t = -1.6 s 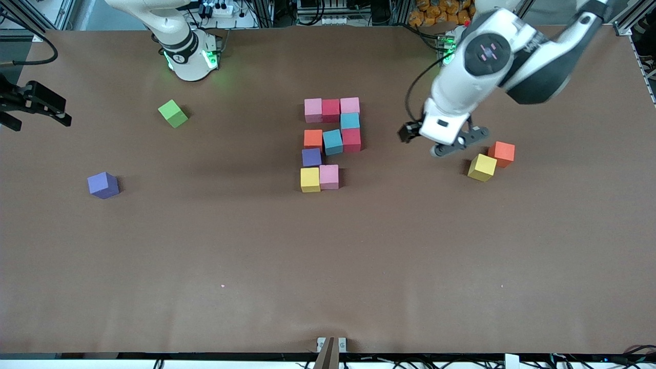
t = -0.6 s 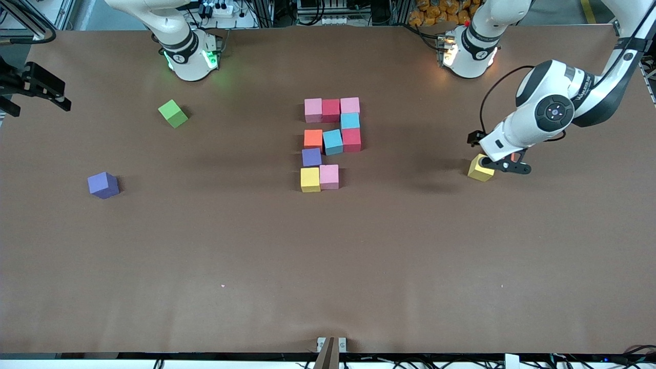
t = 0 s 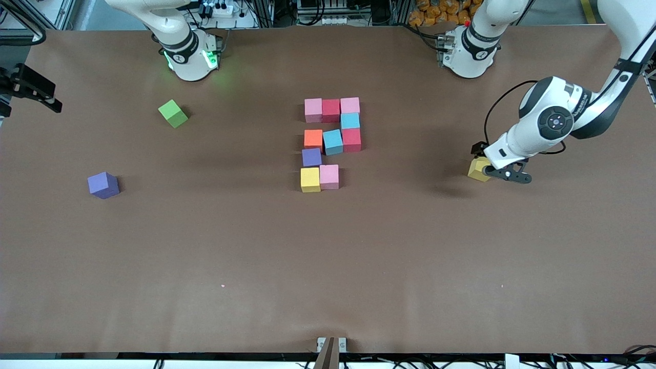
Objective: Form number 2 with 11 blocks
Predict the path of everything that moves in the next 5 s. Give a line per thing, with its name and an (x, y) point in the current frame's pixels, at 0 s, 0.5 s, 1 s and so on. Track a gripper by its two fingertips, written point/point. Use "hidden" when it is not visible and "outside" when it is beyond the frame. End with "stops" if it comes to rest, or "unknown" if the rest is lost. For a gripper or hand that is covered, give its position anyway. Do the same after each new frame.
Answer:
robot's right gripper: (13, 113)/(60, 109) (9, 112)/(56, 109) (8, 113)/(55, 110) (7, 115)/(54, 112) (8, 116)/(55, 112) (16, 127)/(61, 124) (17, 131)/(62, 129) (17, 131)/(62, 129) (17, 131)/(62, 129) (14, 131)/(58, 129) (7, 130)/(51, 129)

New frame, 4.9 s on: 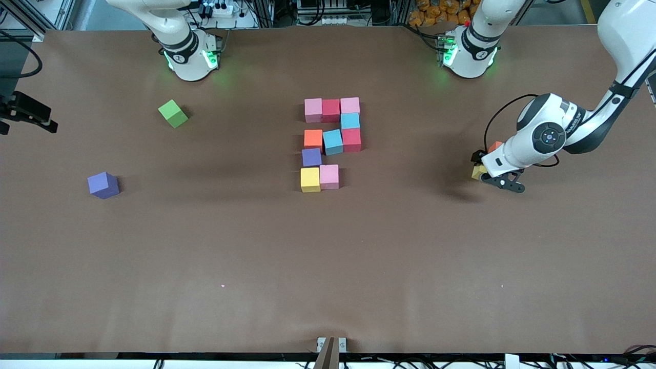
yellow block: (484, 170) (470, 171) (455, 171) (435, 171) (401, 166) (384, 167) (380, 171) (374, 173) (366, 171) (366, 176) (363, 177)
robot's left gripper: (477, 164)/(501, 171) (480, 166)/(497, 171) (463, 168)/(478, 170) (430, 164)/(446, 168) (395, 157)/(411, 163) (379, 158)/(393, 165) (377, 162)/(390, 170) (372, 163)/(381, 175) (366, 161)/(372, 174) (367, 169)/(370, 183) (359, 168)/(360, 182)
robot's right gripper: (10, 130)/(55, 129) (7, 130)/(52, 129) (8, 131)/(52, 129) (12, 136)/(56, 134) (14, 136)/(59, 134) (14, 137)/(60, 135) (16, 139)/(62, 137) (18, 140)/(63, 138) stops

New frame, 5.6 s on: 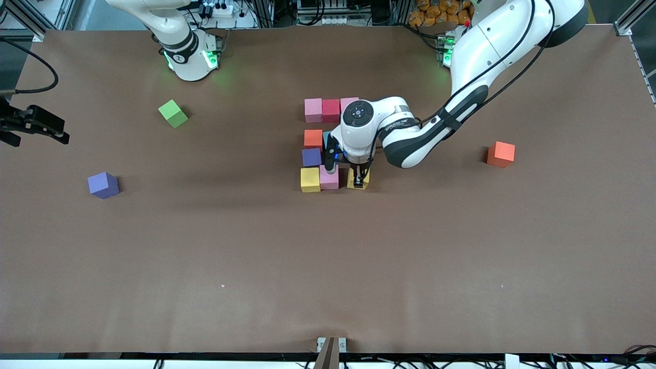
robot's left gripper: (359, 170)/(359, 184) (352, 169)/(351, 183) (351, 169)/(350, 183) (351, 169)/(350, 183) (351, 169)/(350, 183) (351, 170)/(351, 184) (351, 169)/(351, 185) (352, 163)/(353, 188) (350, 151)/(351, 176) (358, 153)/(361, 179) (381, 151)/(392, 180)

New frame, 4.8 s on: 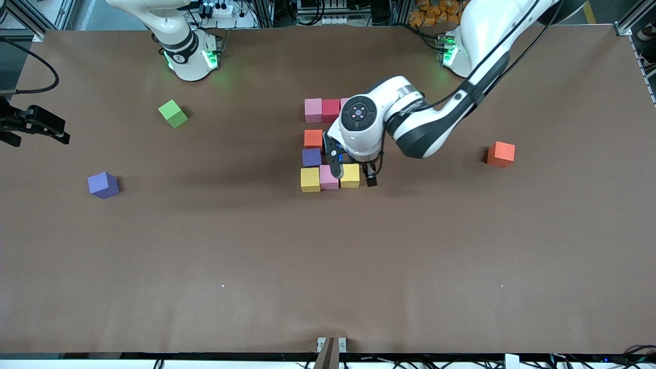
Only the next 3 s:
robot's left gripper: (366, 151)/(372, 179) (400, 141)/(419, 167) (469, 136)/(508, 153) (532, 141)/(585, 145) (537, 138)/(585, 138) (563, 135)/(610, 131) (574, 128)/(622, 125)

